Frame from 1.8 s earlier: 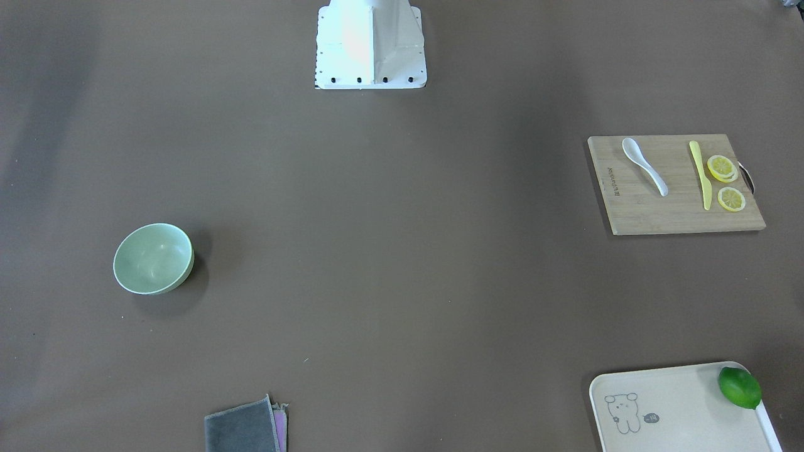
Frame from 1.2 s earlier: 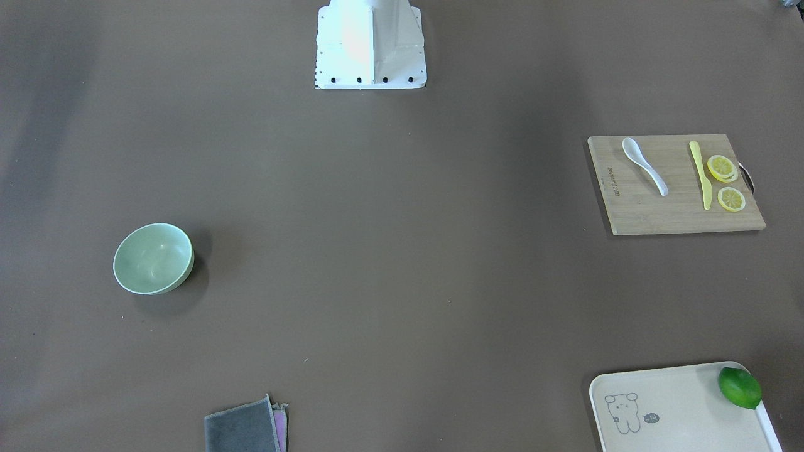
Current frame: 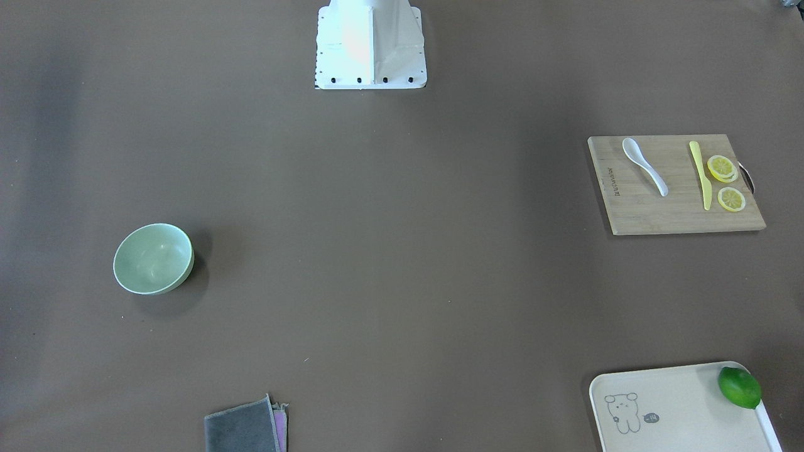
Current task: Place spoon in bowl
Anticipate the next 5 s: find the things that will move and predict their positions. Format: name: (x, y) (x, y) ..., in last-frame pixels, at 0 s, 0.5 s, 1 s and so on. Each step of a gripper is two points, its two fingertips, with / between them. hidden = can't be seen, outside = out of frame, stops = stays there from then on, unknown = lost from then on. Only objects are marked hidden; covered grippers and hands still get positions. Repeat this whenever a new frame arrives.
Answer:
light green bowl: (153, 259) (153, 259) (153, 259) (169, 255) (230, 243) (291, 231) (355, 213) (394, 201) stops
robot's left gripper: outside outside/(788, 139) outside/(766, 142) outside/(764, 142) outside/(764, 142) outside/(762, 142) (801, 173)/(755, 142) (788, 174)/(743, 142) (776, 175)/(733, 149) (707, 183)/(670, 179) (704, 166)/(670, 170)
robot's right gripper: outside (52, 212)/(0, 210) (131, 250)/(92, 247) (141, 256)/(116, 253) (156, 259)/(154, 259) (235, 242)/(233, 242) (340, 193)/(338, 192) (371, 194)/(362, 190) (371, 194)/(332, 180) (273, 194)/(225, 184) (121, 200)/(61, 201)

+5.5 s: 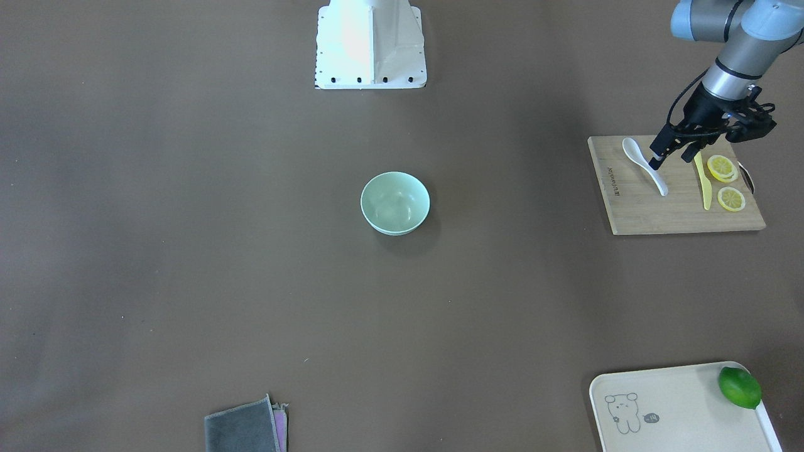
white spoon: (644, 166) (645, 166) (645, 166) (621, 172) (574, 184) (503, 194) (411, 201) (399, 213) (403, 221) stops
robot's left gripper: (683, 162)/(653, 169) (665, 167)/(641, 173) (659, 172)/(644, 176) (649, 176)/(644, 177) (611, 191)/(606, 192) (505, 206)/(499, 207) (413, 211)/(407, 212) (409, 210)/(395, 212) (439, 187)/(400, 187) (521, 156)/(474, 159) (673, 132)/(613, 133)

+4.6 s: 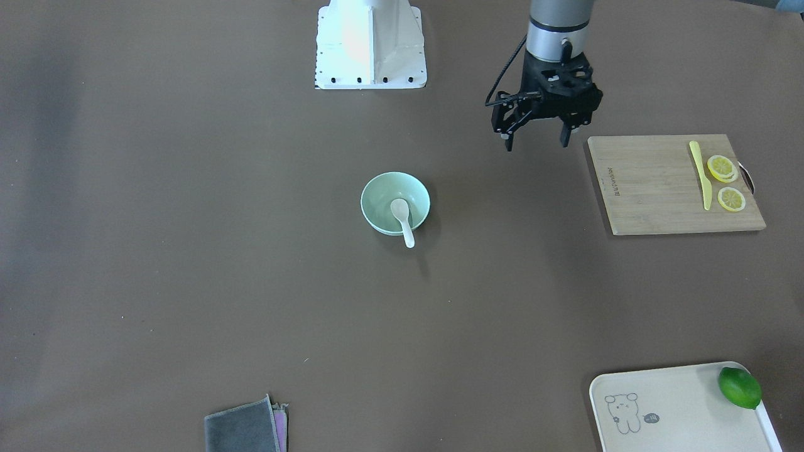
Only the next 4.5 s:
robot's left gripper: (557, 147)/(507, 150) (740, 129)/(676, 125) outside outside/(792, 127) outside/(802, 129) outside outside outside stops

